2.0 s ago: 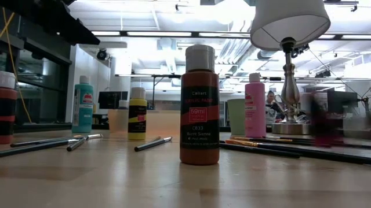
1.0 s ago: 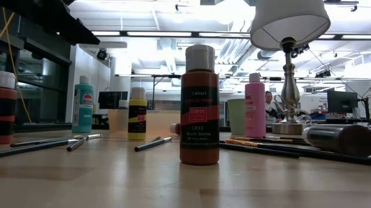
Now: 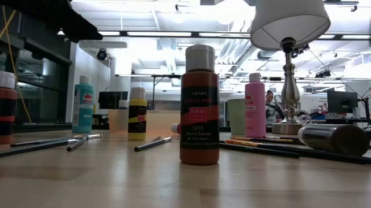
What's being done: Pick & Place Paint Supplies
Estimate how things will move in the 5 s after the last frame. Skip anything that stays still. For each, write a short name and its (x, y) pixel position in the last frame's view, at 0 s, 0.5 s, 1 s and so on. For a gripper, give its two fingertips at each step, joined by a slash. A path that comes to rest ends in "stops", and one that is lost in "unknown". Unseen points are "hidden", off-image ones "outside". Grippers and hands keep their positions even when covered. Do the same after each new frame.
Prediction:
dark paint bottle with white cap: hidden (322, 51) (250, 36) (223, 36) (214, 32) (206, 29) (206, 30) (210, 28) (199, 18) (197, 7) (197, 7)
robot's left gripper: (104, 37)/(99, 30) (135, 24)/(127, 17) (164, 33)/(158, 26) (184, 31)/(179, 24) (201, 39)/(199, 29) (210, 35)/(211, 24) (208, 38)/(208, 33) (202, 47)/(202, 44) (197, 34)/(197, 32) (201, 14)/(199, 9) (201, 16)/(200, 11)
robot's right gripper: outside (297, 57)/(296, 62) (229, 28)/(228, 35) (204, 26)/(202, 32) (194, 20)/(193, 26) (193, 16)/(192, 22) (193, 17)/(192, 23) (213, 5)/(211, 16) (231, 33)/(231, 41) (209, 11)/(209, 22) outside/(196, 5)

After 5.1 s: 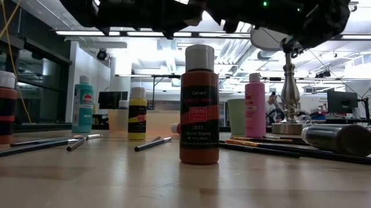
dark paint bottle with white cap: (197, 7) (196, 9) (193, 18) (192, 32) (190, 36) (189, 37) (189, 37) (188, 38) (182, 49) (155, 57) (132, 76)
robot's left gripper: (201, 15)/(200, 11) (201, 16)/(199, 11) (180, 29)/(177, 24) (186, 25)/(184, 18) (192, 22)/(191, 14) (197, 18)/(196, 9) (197, 20)/(196, 13) (197, 20)/(197, 15) (189, 34)/(190, 32) (158, 44)/(161, 43) (132, 62)/(137, 62)
robot's right gripper: outside outside/(189, 1) (188, 18)/(190, 22) (182, 35)/(184, 39) (182, 38)/(184, 42) (181, 39)/(183, 43) (181, 38)/(183, 42) (181, 38)/(183, 43) (183, 49)/(189, 57) (193, 60)/(200, 68) (194, 62)/(201, 69)

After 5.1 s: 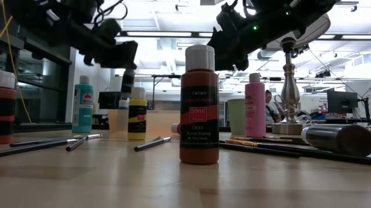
dark paint bottle with white cap: (129, 79) (126, 92) (129, 93) (128, 97) (125, 102) (123, 108) (123, 111) (123, 113) stops
teal paint bottle: (83, 106) (83, 106) (83, 105) (81, 105) (79, 105) (76, 105) stops
robot's left gripper: (129, 66)/(134, 66) (126, 80)/(132, 80) (127, 82)/(132, 82) (134, 77)/(139, 76) (132, 81)/(138, 81) (121, 90)/(128, 91) (117, 97)/(124, 97) (115, 97)/(126, 98) (116, 88)/(127, 89) (117, 81)/(127, 82) (118, 81)/(128, 82)
robot's right gripper: (194, 62)/(201, 69) (194, 62)/(201, 70) (194, 62)/(201, 70) (194, 63)/(201, 70) (194, 63)/(201, 70) (194, 63)/(201, 70) (194, 63)/(201, 70) (194, 63)/(201, 70) (199, 75)/(206, 83) (192, 90)/(198, 92) (190, 116)/(201, 115)

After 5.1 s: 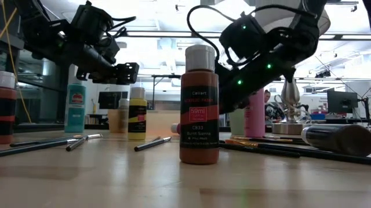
magenta paint bottle with black label: (189, 129) (189, 129) (187, 129) (186, 129) (187, 129) (188, 129) (186, 129) (184, 127) (178, 112) (165, 73) (158, 61)
robot's left gripper: (118, 81)/(128, 82) (118, 81)/(128, 82) (119, 82)/(129, 83) (119, 82)/(129, 83) (120, 82)/(130, 83) (120, 82)/(130, 83) (120, 82)/(130, 83) (120, 83)/(130, 84) (128, 80)/(137, 81) (148, 53)/(150, 50) (145, 44)/(140, 39)
robot's right gripper: (189, 116)/(201, 115) (191, 121)/(203, 120) (191, 124)/(201, 124) (189, 125)/(199, 124) (185, 117)/(197, 119) (187, 119)/(199, 120) (182, 133)/(194, 131) (185, 135)/(192, 134) (180, 118)/(185, 118) (168, 75)/(173, 76) (165, 67)/(168, 68)

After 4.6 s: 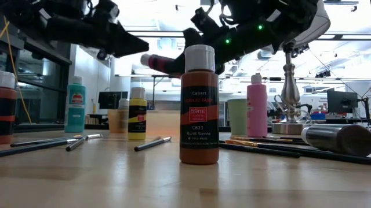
magenta paint bottle with black label: (162, 65) (157, 60) (155, 54) (155, 54) (155, 54) (157, 63) (152, 63) (145, 89) hidden hidden hidden
robot's left gripper: (148, 47)/(148, 44) (144, 46)/(138, 40) (142, 49)/(135, 43) (146, 54)/(139, 49) (145, 49)/(141, 45) (146, 55)/(143, 52) (146, 54)/(146, 54) (144, 79)/(143, 79) (141, 99)/(141, 100) (136, 102)/(138, 102) (135, 102)/(137, 102)
robot's right gripper: (167, 70)/(172, 72) (164, 66)/(167, 68) (161, 60)/(165, 62) (161, 60)/(164, 62) (161, 60)/(164, 63) (161, 61)/(167, 65) (164, 72)/(175, 78) stops

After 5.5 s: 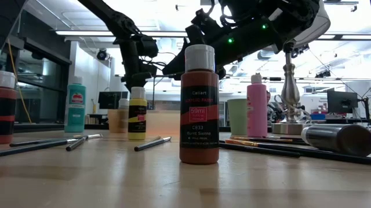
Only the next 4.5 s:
robot's left gripper: (136, 102)/(138, 102) (138, 101)/(140, 102) (152, 71)/(154, 70) (151, 54)/(152, 53) (131, 50)/(129, 47) (114, 50)/(112, 46) (111, 55)/(108, 51) stops
robot's right gripper: (164, 71)/(175, 77) (164, 71)/(175, 77) (204, 39)/(213, 55) (282, 20)/(302, 52) (318, 38)/(352, 57) (328, 63)/(356, 65) (315, 100)/(343, 100) (323, 115)/(357, 115) (325, 146)/(361, 144) (331, 147)/(350, 145)

